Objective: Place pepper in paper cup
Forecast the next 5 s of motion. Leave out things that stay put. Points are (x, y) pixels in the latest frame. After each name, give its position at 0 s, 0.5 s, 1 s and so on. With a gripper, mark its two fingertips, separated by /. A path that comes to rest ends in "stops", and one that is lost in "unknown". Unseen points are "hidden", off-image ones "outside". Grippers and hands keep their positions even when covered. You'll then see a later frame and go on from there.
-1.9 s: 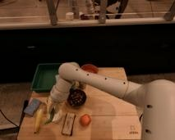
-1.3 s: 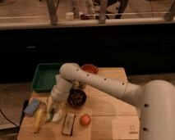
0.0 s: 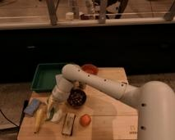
green pepper: (51, 114) (51, 114) (51, 114) (51, 114) (52, 114) (54, 114) (55, 114) (54, 118) (54, 120) (53, 117) (53, 117)
robot's right gripper: (51, 114)/(49, 114) (51, 114)/(49, 114) (51, 114)/(49, 114) (51, 114)/(49, 114) (52, 114)/(50, 114) (55, 115)/(51, 114) (62, 116)/(45, 115) (64, 115)/(43, 114) (65, 115)/(44, 114) (65, 115)/(44, 113) (66, 114)/(45, 112)

